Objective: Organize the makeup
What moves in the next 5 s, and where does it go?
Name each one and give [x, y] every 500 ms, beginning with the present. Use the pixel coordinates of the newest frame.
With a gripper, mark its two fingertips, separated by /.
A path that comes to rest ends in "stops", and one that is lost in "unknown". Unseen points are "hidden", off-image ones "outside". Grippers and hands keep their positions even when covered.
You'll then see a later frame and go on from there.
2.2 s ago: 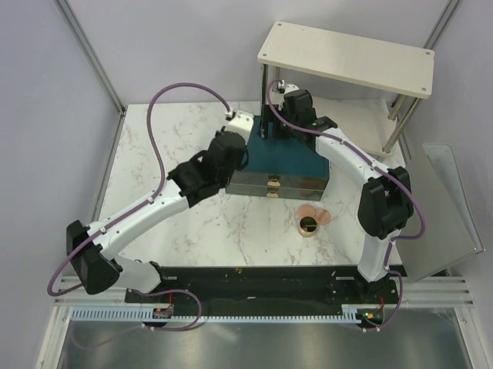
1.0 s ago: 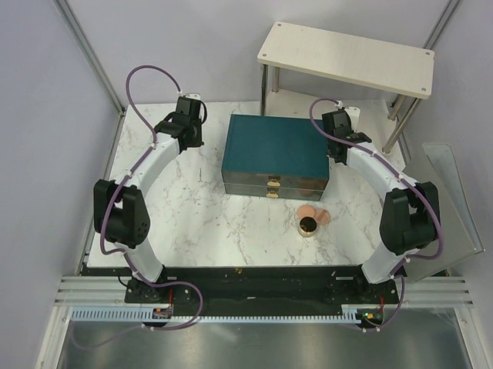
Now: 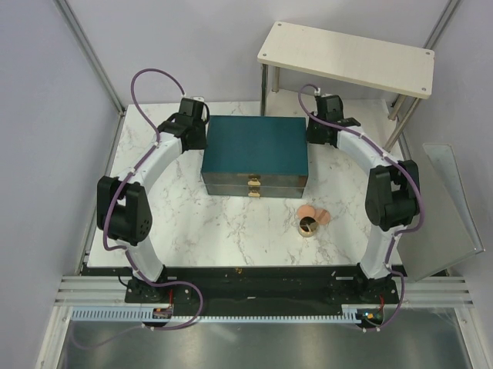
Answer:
robot's left gripper: [197, 145]/[201, 145] [192, 146]/[196, 146] [188, 132]/[188, 132] [196, 136]/[196, 136] [195, 149]/[197, 150] [194, 194]/[216, 193] [224, 221]/[246, 228] [235, 223]/[259, 231] [223, 228]/[245, 227] [232, 224]/[255, 226] [238, 211]/[261, 217]
robot's right gripper: [307, 139]/[307, 139] [304, 138]/[304, 138] [289, 121]/[300, 121] [253, 201]/[273, 192] [252, 145]/[262, 142] [259, 140]/[259, 140] [259, 145]/[259, 145] stops

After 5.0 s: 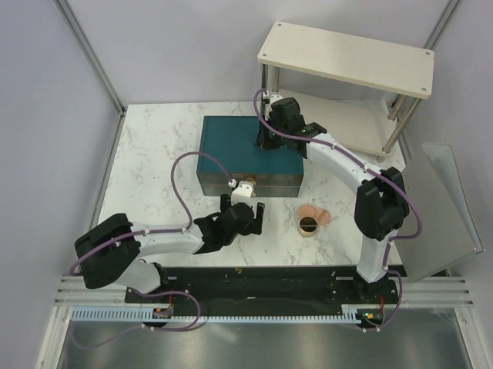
clear drawer with gold handle: [250, 187] [250, 187] [250, 187] [250, 187] [250, 187] [251, 187] [251, 186] [251, 190] [252, 199] [254, 207] [254, 207]
robot's left gripper: [239, 211]/[262, 216] [249, 198]/[272, 203] [246, 197]/[268, 199] [240, 196]/[262, 196] [245, 191]/[256, 192] [246, 191]/[256, 192] [247, 191]/[258, 192] [248, 197]/[258, 199] [249, 212]/[258, 216] [249, 230]/[252, 231] [255, 214]/[260, 218]
robot's right gripper: [256, 144]/[256, 144] [256, 143]/[256, 143] [256, 143]/[256, 143] [256, 143]/[256, 143] [256, 143]/[256, 143] [257, 143]/[257, 143] [257, 143]/[257, 143] [257, 143]/[257, 143] [257, 143]/[257, 143] [256, 143]/[257, 143] [264, 147]/[273, 146]

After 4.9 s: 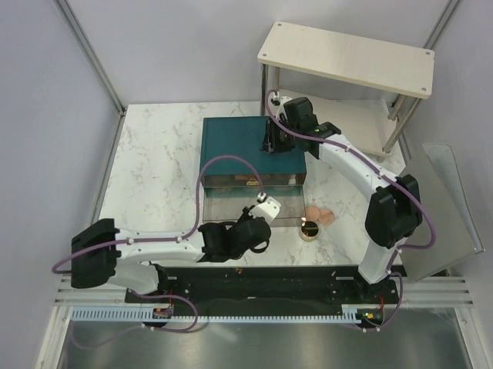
round gold cosmetic jar: [309, 231] [309, 231] [309, 231] [309, 231] [310, 231] [316, 230] [308, 209] [295, 203] [290, 204] [286, 205] [286, 205]
robot's left gripper: [254, 220]/[257, 223] [240, 174]/[241, 174] [229, 137]/[229, 137] [234, 150]/[234, 150] [238, 150]/[238, 150] [242, 148]/[242, 148] stops
robot's right gripper: [262, 148]/[269, 147] [291, 190]/[312, 186] [301, 220]/[325, 217] [300, 233]/[324, 233] [299, 229]/[315, 230] [307, 228]/[324, 230] [299, 205]/[316, 205] [283, 192]/[298, 192] [280, 194]/[297, 193] [282, 191]/[302, 190] [317, 199]/[329, 202]

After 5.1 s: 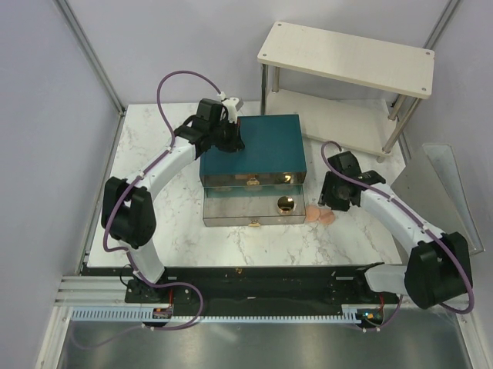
round pink makeup puff: [326, 217] [324, 217] [324, 203] [316, 186] [287, 195] [272, 210] [268, 214] stops
round pink makeup puff: [311, 213] [311, 213] [312, 212] [313, 211] [313, 211] [313, 211] [313, 211] [313, 210] [319, 199] [301, 194] [267, 211]
robot's right gripper: [320, 204]/[331, 207] [323, 215]/[329, 218] [331, 208]/[331, 208] [322, 185]/[322, 185] [288, 192]/[295, 193] [297, 187]/[307, 189] [319, 207]/[328, 209] [317, 210]/[318, 210] [325, 194]/[325, 194] [306, 190]/[307, 190] [285, 184]/[298, 183]

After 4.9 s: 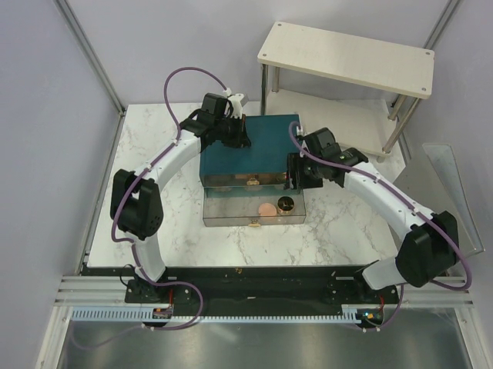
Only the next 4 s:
clear drawer with gold handle: [254, 205] [254, 205] [254, 205] [254, 201] [253, 194] [253, 187] stops
round pink makeup puff: [267, 211] [267, 211] [267, 211] hidden hidden hidden hidden [267, 189] [267, 189]
robot's left gripper: [250, 144]/[250, 144] [250, 144]/[250, 144] [250, 145]/[250, 145] [250, 145]/[250, 145] [250, 145]/[250, 145] [250, 145]/[250, 145] [245, 143]/[245, 143] [211, 126]/[226, 130] [169, 137]/[197, 139]
robot's right gripper: [285, 187]/[299, 186] [276, 203]/[276, 203] [272, 232]/[272, 232] [273, 220]/[273, 220] [274, 197]/[274, 197] [271, 186]/[271, 186] [277, 189]/[277, 189] [293, 157]/[319, 151] [321, 147]/[349, 148]

